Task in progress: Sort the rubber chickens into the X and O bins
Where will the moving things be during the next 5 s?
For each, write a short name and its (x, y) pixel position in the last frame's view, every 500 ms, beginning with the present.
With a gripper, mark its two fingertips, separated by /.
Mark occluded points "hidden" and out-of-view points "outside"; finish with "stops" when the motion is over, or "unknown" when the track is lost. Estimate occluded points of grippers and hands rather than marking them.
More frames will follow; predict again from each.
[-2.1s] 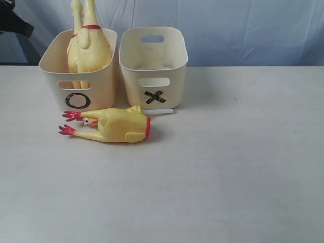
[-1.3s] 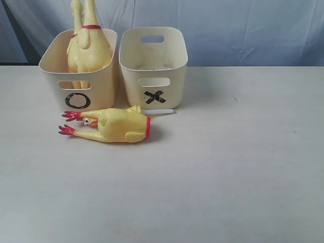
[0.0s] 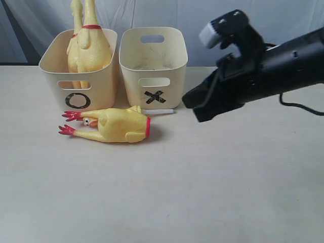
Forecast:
headless rubber chicken body: (109, 126) (109, 126) (109, 126) (109, 126) (108, 126) (106, 129) (99, 135) (86, 128) (78, 85) (99, 47) (138, 18)
robot's right gripper: (189, 100)/(189, 100) (142, 120)/(142, 120) (129, 125)/(143, 108) (127, 131)/(142, 113) (130, 134)/(146, 115) (131, 133)/(143, 119) (127, 139)/(137, 127) (117, 133)/(125, 120) (111, 94)/(122, 83) (119, 49)/(134, 43) (158, 24)/(175, 21)

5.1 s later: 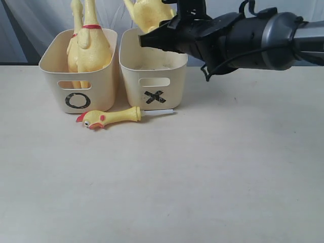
headless rubber chicken body: (146, 12) (147, 27) (148, 30) (148, 30) (150, 58) (152, 81) stops
robot's right gripper: (161, 33)/(177, 31) (159, 48)/(173, 46) (160, 51)/(173, 50) (160, 51)/(173, 51) (158, 51)/(176, 50) (148, 41)/(165, 38) (126, 78)/(138, 66) (121, 120)/(126, 103) (119, 126)/(123, 109) (123, 131)/(127, 109) (126, 126)/(129, 104)

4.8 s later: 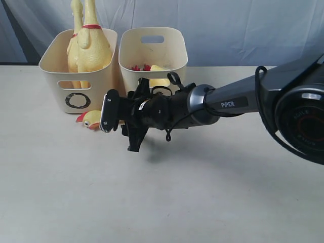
robot's right gripper: (123, 128)/(127, 105) (127, 127)/(128, 104) (126, 128)/(126, 105) (120, 128)/(120, 106) (132, 114)/(133, 99) (122, 114)/(123, 103) (119, 111)/(119, 101) (106, 118)/(106, 114) (97, 120)/(101, 103) (103, 114)/(106, 96) (115, 113)/(117, 95)

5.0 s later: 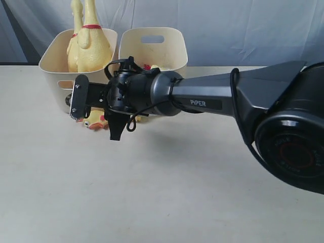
rubber chicken head and neck with white tube: (120, 116) (120, 116) (120, 116) (120, 116) (120, 116) (121, 116) (123, 116) (124, 116) (124, 116) (124, 116) (128, 115)
robot's right gripper: (115, 113)/(117, 95) (119, 115)/(121, 98) (126, 120)/(127, 102) (129, 124)/(130, 107) (129, 123)/(130, 106) (130, 123)/(131, 106) (134, 124)/(136, 104) (135, 122)/(138, 102) (134, 123)/(137, 104) (134, 122)/(136, 106) (137, 121)/(139, 106)

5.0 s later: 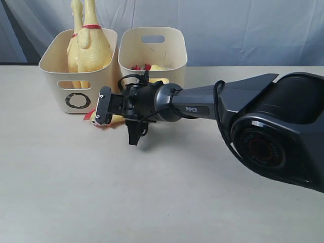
rubber chicken head and neck with white tube: (128, 115) (113, 118) (75, 75) (86, 32) (112, 9) (140, 16) (147, 30) (149, 42) (150, 55) stops
robot's right gripper: (137, 121)/(139, 106) (125, 123)/(128, 107) (88, 90)/(100, 75) (93, 50)/(108, 41) (103, 12)/(120, 7) (137, 20)/(152, 17) (153, 43)/(167, 41) (155, 56)/(169, 53) (154, 57)/(171, 54) (165, 28)/(172, 26) (191, 29)/(191, 29)

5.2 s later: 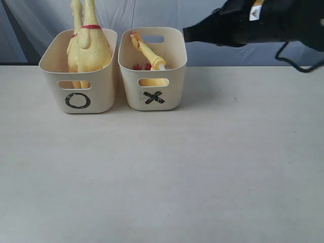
robot's right gripper: (205, 30)/(205, 30) (292, 43)/(292, 43) (320, 26)/(320, 26) outside outside outside outside outside outside outside outside

